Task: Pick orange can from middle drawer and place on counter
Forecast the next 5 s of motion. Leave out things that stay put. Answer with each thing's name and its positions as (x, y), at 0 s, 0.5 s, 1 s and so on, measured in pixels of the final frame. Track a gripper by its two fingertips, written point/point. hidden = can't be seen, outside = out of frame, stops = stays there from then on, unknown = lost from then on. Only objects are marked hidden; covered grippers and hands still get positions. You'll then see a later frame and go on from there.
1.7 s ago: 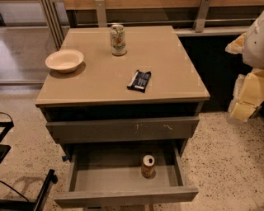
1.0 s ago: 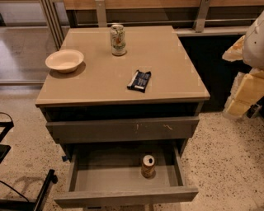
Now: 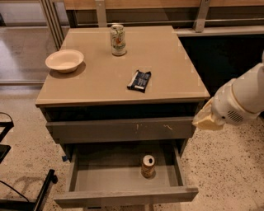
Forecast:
robot gripper with yellow fingers: (194, 119)/(193, 124) (187, 127)/(186, 132) (185, 137)/(184, 141) (181, 149)/(180, 153) (176, 156)/(175, 159) (174, 159)/(173, 163) (174, 164)/(173, 168) (170, 166)/(168, 174) (168, 162)/(161, 181) (165, 160)/(156, 184) (158, 160)/(149, 179)

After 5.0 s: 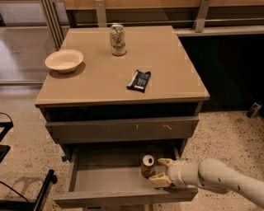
orange can: (148, 166) (148, 166) (146, 167) (144, 168) (141, 169) (141, 169) (141, 169) (141, 169) (140, 167) (141, 162) (146, 150)
robot gripper with yellow fingers: (158, 160)/(149, 179) (156, 158)/(146, 179) (152, 158)/(142, 177) (148, 158)/(139, 175) (144, 159)/(135, 174) (144, 159)/(135, 174) (144, 158)/(136, 174) (142, 157)/(135, 175) (140, 154)/(136, 176) (140, 147)/(138, 171) (145, 135)/(141, 158)

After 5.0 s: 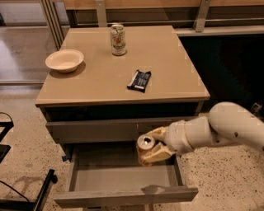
orange can: (146, 150) (150, 137) (155, 123) (158, 106) (160, 78) (162, 62) (166, 57) (169, 61) (165, 73) stops
robot gripper with yellow fingers: (145, 135)/(141, 158) (150, 120)/(146, 144) (156, 105)/(151, 129) (161, 87)/(154, 111) (164, 59)/(155, 82) (166, 44)/(156, 65) (170, 41)/(160, 58) (172, 47)/(163, 61) (169, 58)/(159, 73) stops

